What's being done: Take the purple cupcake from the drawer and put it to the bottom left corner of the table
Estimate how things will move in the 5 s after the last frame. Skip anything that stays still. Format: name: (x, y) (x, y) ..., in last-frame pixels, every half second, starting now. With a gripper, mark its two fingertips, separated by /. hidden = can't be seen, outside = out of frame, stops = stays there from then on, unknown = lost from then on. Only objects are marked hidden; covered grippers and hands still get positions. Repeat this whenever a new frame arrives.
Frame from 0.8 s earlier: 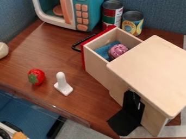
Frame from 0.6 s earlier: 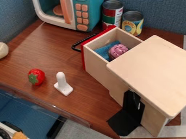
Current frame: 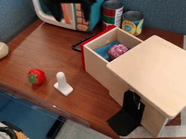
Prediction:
purple cupcake with pink frosting: (118, 54) (118, 54) (118, 54) (118, 54) (118, 54) (119, 54) (119, 54) (121, 49) (127, 26) (100, 5) (54, 12)
black robot gripper: (59, 21)/(87, 21) (88, 44)/(118, 41) (106, 48)/(133, 40) (111, 47)/(134, 37) (110, 52)/(130, 39) (110, 57)/(128, 44) (111, 59)/(127, 47) (113, 56)/(127, 44) (118, 34)/(133, 22) (90, 13)/(106, 4) (44, 21)/(60, 9)

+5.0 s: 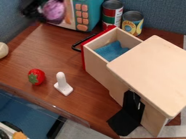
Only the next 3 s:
purple cupcake with pink frosting: (54, 12) (31, 25) (13, 39) (4, 54) (0, 57) (2, 66) (2, 65)
black robot gripper: (44, 21)/(60, 9) (21, 33)/(37, 21) (5, 47)/(19, 35) (0, 61)/(8, 49) (0, 63)/(1, 52) (0, 71)/(6, 59) (0, 73)/(8, 57)

